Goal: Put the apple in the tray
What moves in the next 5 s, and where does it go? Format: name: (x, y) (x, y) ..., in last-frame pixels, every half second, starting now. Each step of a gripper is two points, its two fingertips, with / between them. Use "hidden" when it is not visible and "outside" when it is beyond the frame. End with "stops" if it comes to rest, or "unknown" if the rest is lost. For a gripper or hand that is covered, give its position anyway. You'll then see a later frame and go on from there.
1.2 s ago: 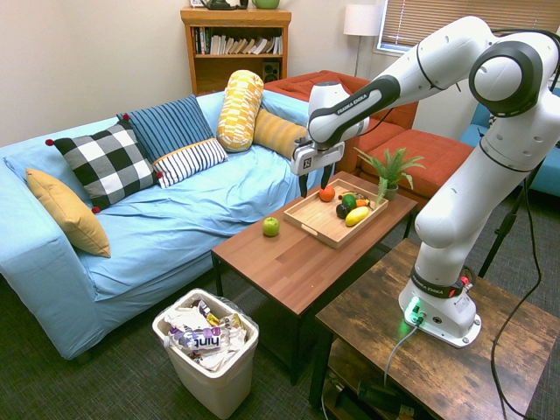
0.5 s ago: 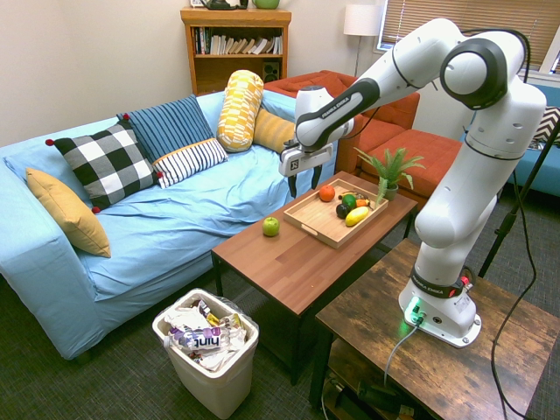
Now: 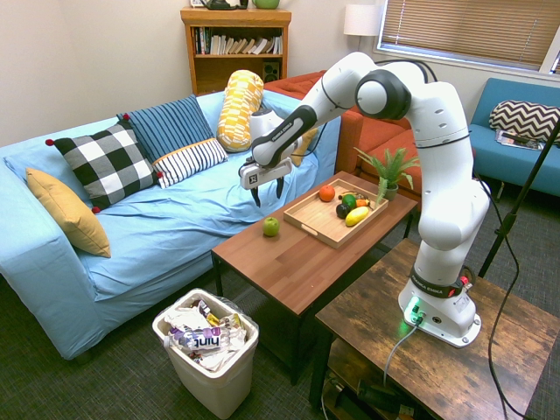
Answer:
green apple: (271, 227) (271, 227) (271, 227) (271, 227) (273, 220) (290, 203) (312, 198) (322, 204) (322, 210) (321, 214) (321, 216)
robot gripper: (259, 207)/(279, 198) (262, 220)/(281, 212) (263, 230)/(283, 221) (264, 232)/(281, 225) (266, 225)/(282, 219) (282, 208)/(299, 202) (304, 202)/(321, 197) (314, 209)/(331, 204) (315, 214)/(331, 210) (314, 218)/(331, 214) (312, 220)/(331, 216)

